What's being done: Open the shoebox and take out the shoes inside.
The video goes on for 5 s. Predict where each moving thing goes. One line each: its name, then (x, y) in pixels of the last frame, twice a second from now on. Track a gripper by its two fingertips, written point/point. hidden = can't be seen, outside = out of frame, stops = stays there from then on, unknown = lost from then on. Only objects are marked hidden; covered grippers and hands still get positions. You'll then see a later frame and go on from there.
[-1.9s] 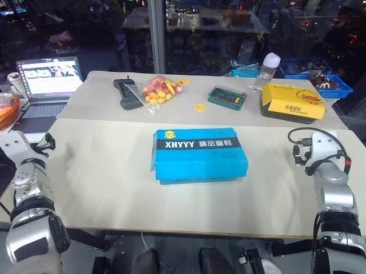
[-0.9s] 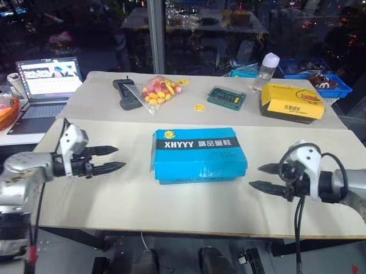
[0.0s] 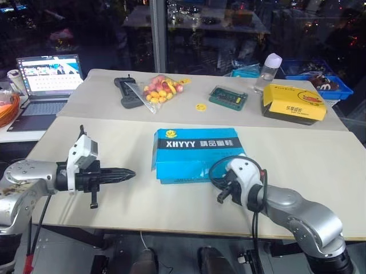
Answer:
blue shoebox: (200, 155) (195, 149) (197, 149) (196, 149) (196, 148) (197, 149) (198, 150) (194, 149) (192, 147) (188, 142) (188, 136)
cream patterned child's shoe: hidden hidden (198, 156) (198, 156) (198, 156) (199, 156) (200, 158) (196, 156) (193, 154) (189, 136) (191, 129)
cream patterned child's shoe: hidden (186, 143) (186, 143) (186, 143) (186, 143) (187, 144) (189, 145) (185, 144) (185, 143) (186, 133) hidden
left gripper: (135, 173)/(136, 175) (139, 172)/(140, 174) (143, 173)/(144, 174) (146, 175)/(147, 176) (147, 176)/(147, 177) (147, 174)/(148, 176) (149, 171)/(149, 173) (150, 169)/(151, 171) stops
right gripper: (211, 180)/(212, 179) (200, 150)/(201, 148) (193, 93)/(195, 91) (203, 115)/(207, 107) (209, 147)/(214, 133) (210, 162)/(215, 147) (210, 163)/(213, 150) (206, 159)/(209, 154) (204, 158)/(206, 155) (201, 143)/(202, 140) (203, 136)/(205, 134)

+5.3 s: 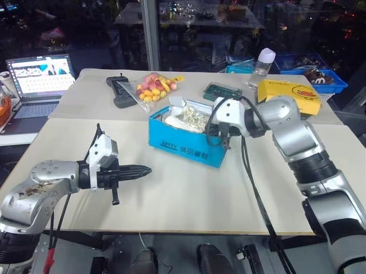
blue shoebox: (189, 133) (191, 136) (193, 138) (194, 140) (194, 140) (193, 140) (193, 140) (193, 140) (193, 140) (190, 140) (188, 140)
cream patterned child's shoe: (193, 124) (203, 115) (215, 102) (226, 89) (293, 120) (295, 149) stops
right gripper: (204, 132)/(206, 130) (211, 126)/(213, 123) (220, 116)/(223, 113) (229, 106)/(232, 103) (293, 127)/(296, 124) (300, 143)/(306, 136) (259, 132)/(266, 116) (195, 136)/(196, 118) (199, 148)/(200, 137) (197, 145)/(199, 139) (196, 143)/(197, 140)

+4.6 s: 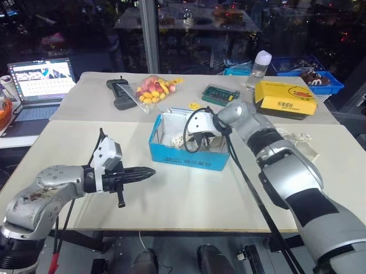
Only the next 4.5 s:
blue shoebox: (190, 140) (188, 139) (187, 139) (188, 138) (191, 138) (192, 138) (192, 138) (192, 138) (195, 139) (199, 139)
cream patterned child's shoe: (197, 140) (195, 140) (185, 126) (194, 93) (245, 82) (282, 125) (290, 166) (292, 167) (294, 168) (297, 170)
left gripper: (155, 171)/(156, 172) (155, 169)/(156, 172) (157, 170)/(158, 172) (158, 170)/(159, 172) (161, 169)/(161, 171) (164, 169)/(165, 171) (166, 170)/(166, 172) (156, 166)/(157, 168) (115, 143)/(116, 144) (84, 142)/(86, 143)
right gripper: (197, 144)/(198, 139) (195, 143)/(196, 140) (186, 119)/(187, 117) (199, 80)/(200, 78) (254, 68)/(255, 66) (285, 111)/(287, 108) (292, 145)/(298, 139) (293, 136)/(305, 125) (268, 154)/(283, 148) (262, 164)/(277, 162)

